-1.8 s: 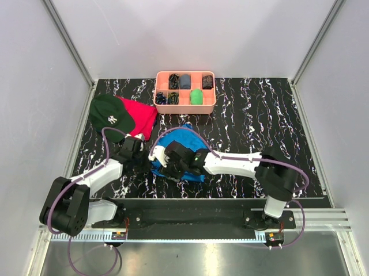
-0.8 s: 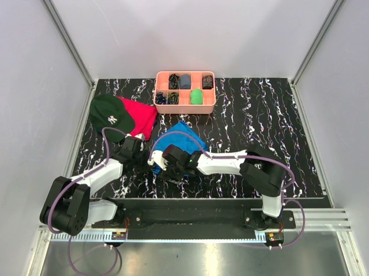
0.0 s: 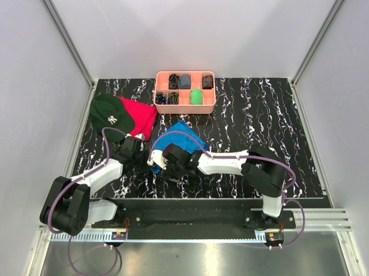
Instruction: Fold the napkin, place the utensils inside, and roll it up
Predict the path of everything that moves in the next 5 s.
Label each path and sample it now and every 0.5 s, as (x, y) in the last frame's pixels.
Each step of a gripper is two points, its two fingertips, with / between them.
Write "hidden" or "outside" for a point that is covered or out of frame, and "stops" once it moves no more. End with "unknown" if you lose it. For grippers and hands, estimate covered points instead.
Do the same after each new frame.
blue napkin: (180, 151) (180, 152) (180, 152) (180, 152) (180, 154) (180, 154) (182, 154) (183, 152) (183, 152) (183, 155) (184, 159)
right gripper: (171, 179)/(179, 182) (170, 177)/(178, 180) (171, 173)/(178, 177) (172, 172)/(179, 175) (172, 173)/(179, 177) (172, 174)/(179, 177) (171, 176)/(179, 179) (171, 179)/(179, 182) (171, 178)/(179, 180) (172, 175)/(179, 178) (172, 174)/(179, 176)

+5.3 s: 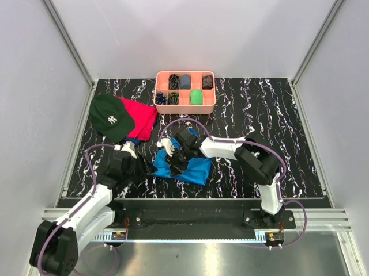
left gripper: (157, 170)/(150, 175) (155, 168)/(149, 174) (157, 169)/(152, 173) (158, 169)/(155, 171) (159, 169)/(157, 171) (158, 169)/(156, 171) (158, 168)/(152, 172) (156, 162)/(149, 168) (159, 156)/(151, 163) (162, 155)/(154, 162) (162, 156)/(156, 162)
right gripper: (172, 175)/(178, 175) (171, 178)/(176, 177) (171, 177)/(178, 175) (171, 176)/(181, 174) (173, 180)/(186, 185) (178, 181)/(189, 185) (180, 180)/(189, 184) (182, 179)/(187, 181) (182, 179)/(186, 178) (184, 177)/(187, 176) (185, 174)/(189, 172)

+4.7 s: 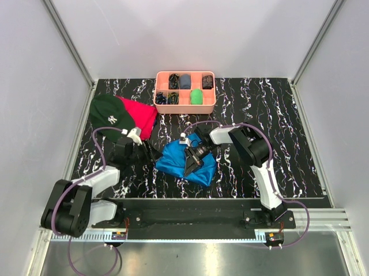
left gripper: (163, 155)/(155, 162) (162, 157)/(157, 162) (162, 159)/(159, 162) (162, 160)/(160, 162) (162, 160)/(160, 162) (162, 160)/(160, 162) (163, 159)/(161, 162) (164, 159)/(162, 162) (164, 159)/(162, 162) (163, 159)/(158, 163) (159, 162)/(152, 168)
right gripper: (184, 176)/(187, 175) (185, 172)/(190, 170) (185, 168)/(192, 166) (190, 169)/(199, 167) (196, 174)/(205, 173) (198, 179)/(205, 176) (198, 179)/(204, 175) (179, 174)/(190, 179) (174, 174)/(184, 180) (175, 177)/(183, 179) (178, 180)/(182, 179)

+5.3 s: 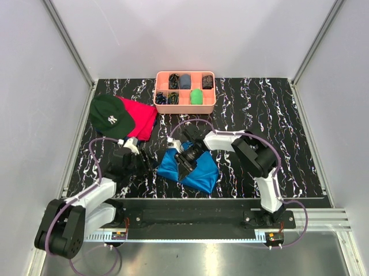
blue napkin: (189, 167) (190, 167) (191, 167) (191, 166) (191, 158) (192, 157) (192, 157) (192, 157) (190, 160) (189, 164) (189, 169)
left gripper: (157, 164)/(150, 171) (162, 165)/(154, 172) (165, 167)/(155, 174) (165, 166)/(159, 170) (167, 163)/(164, 166) (167, 163)/(164, 165) (167, 162)/(164, 164) (166, 161)/(163, 164) (163, 156)/(157, 162) (163, 158)/(156, 165) (164, 164)/(156, 171)
right gripper: (179, 181)/(183, 179) (181, 179)/(183, 178) (181, 179)/(184, 177) (181, 177)/(185, 175) (182, 169)/(189, 166) (178, 172)/(187, 175) (177, 173)/(188, 179) (178, 171)/(187, 175) (177, 173)/(185, 174) (177, 176)/(184, 175) (178, 180)/(183, 176)

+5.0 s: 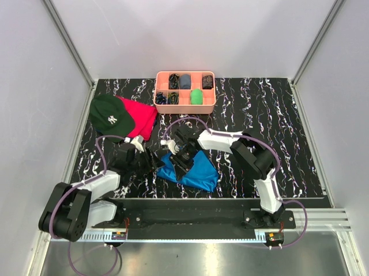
left gripper: (164, 164)/(156, 171) (164, 166)/(159, 170) (164, 167)/(161, 169) (163, 166)/(160, 169) (162, 165)/(159, 168) (162, 166)/(156, 170) (161, 167)/(153, 173) (161, 168)/(154, 173) stops
right gripper: (178, 180)/(183, 177) (178, 179)/(183, 176) (182, 174)/(191, 171) (182, 176)/(191, 175) (180, 178)/(189, 181) (179, 182)/(186, 183) (178, 185)/(183, 183) (178, 184)/(182, 181) (179, 182)/(183, 180) (179, 179)/(183, 177) (181, 173)/(192, 173)

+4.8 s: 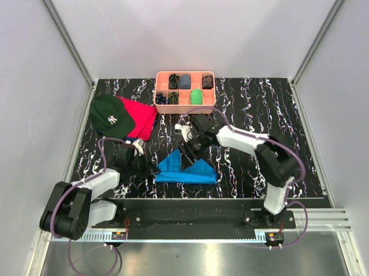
right gripper: (182, 169)/(193, 164) (179, 181)/(191, 187) (181, 181)/(191, 186) (181, 181)/(189, 182) (181, 182)/(185, 180) (180, 183)/(184, 181) (180, 177)/(187, 175) (180, 170)/(192, 168) (175, 182)/(186, 185) (175, 181)/(184, 184) (176, 180)/(183, 181)

